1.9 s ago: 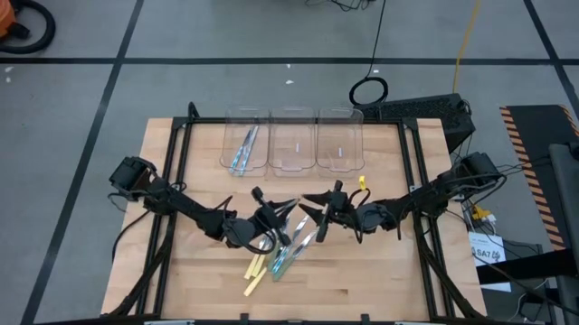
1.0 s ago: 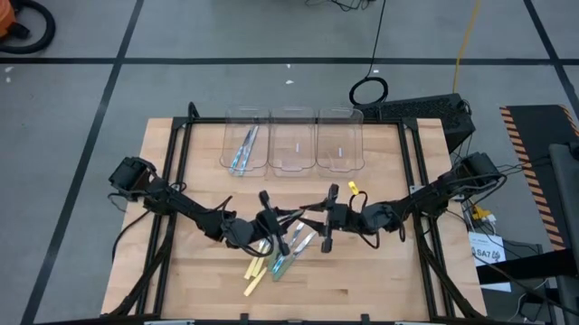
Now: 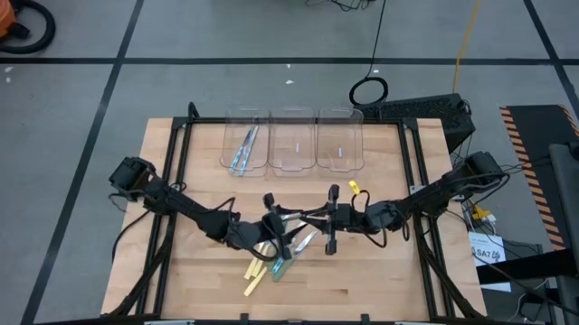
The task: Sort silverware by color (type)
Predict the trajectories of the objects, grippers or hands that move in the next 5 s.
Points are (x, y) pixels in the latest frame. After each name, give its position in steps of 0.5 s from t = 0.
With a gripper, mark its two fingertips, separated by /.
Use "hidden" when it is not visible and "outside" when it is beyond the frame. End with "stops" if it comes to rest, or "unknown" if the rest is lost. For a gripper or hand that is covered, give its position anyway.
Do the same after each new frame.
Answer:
green-handled knife: (309, 212) (315, 209) (316, 211) (317, 213) (317, 215) (318, 215) (318, 213) (319, 212) (319, 210) (330, 205) (343, 199)
robot's right gripper: (300, 214)/(301, 212) (311, 209)/(312, 207) (311, 211)/(311, 208) (311, 214)/(311, 212) (311, 216)/(311, 214) (311, 217)/(311, 213) (310, 218)/(312, 208) (311, 215)/(311, 213) (312, 211)/(312, 210) (313, 208)/(313, 207) (314, 206)/(314, 206)

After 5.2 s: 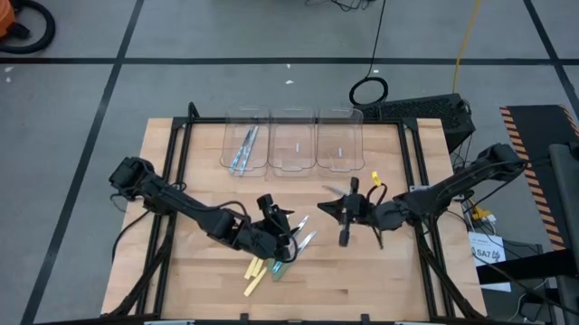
robot's left gripper: (295, 213)/(300, 228) (296, 221)/(299, 237) (298, 222)/(300, 238) (294, 224)/(297, 240) stops
robot's right gripper: (318, 205)/(318, 205) (341, 203)/(341, 203) (358, 201)/(360, 194) (367, 206)/(368, 196) (367, 205)/(368, 195) (366, 205)/(367, 199) (361, 205)/(361, 204) (361, 206)/(361, 205) (360, 205)/(360, 205) (358, 203)/(358, 200) (357, 206)/(357, 206)

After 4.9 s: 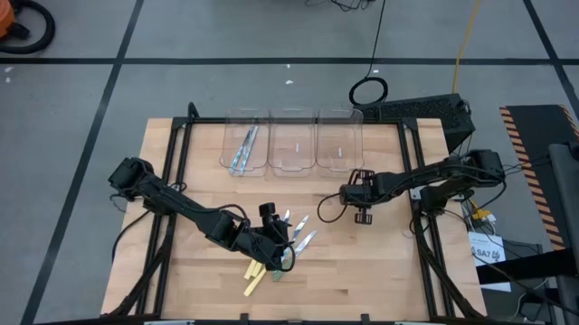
green-handled knife: (348, 201) (350, 201) (350, 201) (347, 202) (339, 203) (339, 203) (340, 207) stops
robot's left gripper: (293, 226)/(295, 242) (293, 226)/(295, 241) (294, 223)/(296, 239) (297, 226)/(299, 241) (298, 224)/(300, 239) (299, 225)/(301, 240) (312, 223)/(312, 237) (318, 210)/(318, 224) (317, 201)/(317, 213) (318, 199)/(317, 206) (318, 200)/(317, 208)
robot's right gripper: (358, 202)/(358, 201) (357, 209)/(357, 208) (357, 208)/(357, 208) (356, 208)/(356, 208) (357, 208)/(357, 205) (358, 209)/(358, 209) (359, 210)/(359, 210) (354, 213)/(354, 213) (351, 216)/(351, 216) (353, 220)/(353, 220) (361, 218)/(361, 218)

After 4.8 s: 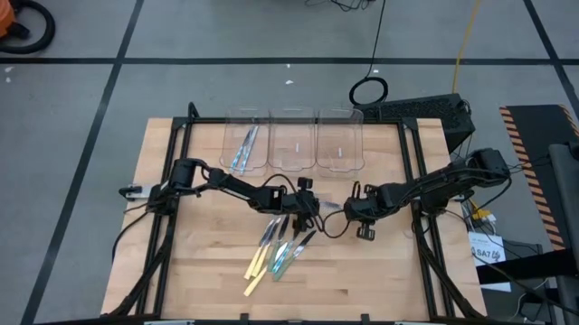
robot's right gripper: (361, 217)/(361, 217) (360, 215)/(360, 215) (354, 209)/(355, 205) (354, 207)/(356, 202) (363, 206)/(363, 206) (364, 207)/(364, 207) (357, 207)/(357, 206) (351, 219)/(354, 209) (357, 220)/(359, 216) stops

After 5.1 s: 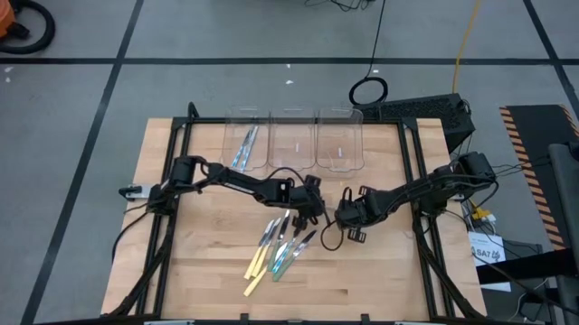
green-handled knife: (338, 210) (338, 209) (333, 209) (330, 209) (331, 210) (336, 212) (350, 214) (331, 203) (329, 177) (334, 148) (338, 120)
robot's left gripper: (321, 200)/(319, 208) (319, 200)/(319, 201) (317, 200)/(317, 201) (316, 200)/(316, 201) (312, 196)/(311, 204) (294, 202)/(294, 213) (259, 192)/(260, 204) (252, 185)/(255, 198) (258, 184)/(262, 196) (260, 185)/(265, 197) (263, 185)/(267, 197)
robot's right gripper: (359, 216)/(359, 215) (357, 214)/(357, 214) (346, 212)/(347, 205) (351, 212)/(351, 209) (352, 212)/(352, 211) (353, 212)/(353, 211) (356, 215)/(356, 214) (311, 204)/(312, 203) (310, 181)/(310, 179) (334, 151)/(335, 150) (341, 136)/(342, 135)

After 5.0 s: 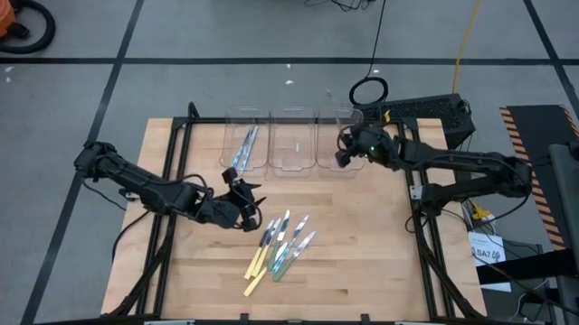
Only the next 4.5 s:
green-handled knife: (338, 120) (340, 120) (343, 125) (345, 129) (345, 133) (345, 136) (341, 149) (338, 156) stops
robot's right gripper: (341, 136)/(342, 135) (345, 141)/(347, 141) (351, 146)/(352, 145) (350, 150)/(352, 149) (351, 149)/(353, 148) (355, 152)/(357, 150) (354, 153)/(356, 152) (372, 168)/(374, 166) (371, 183)/(371, 183) (360, 179)/(361, 179)

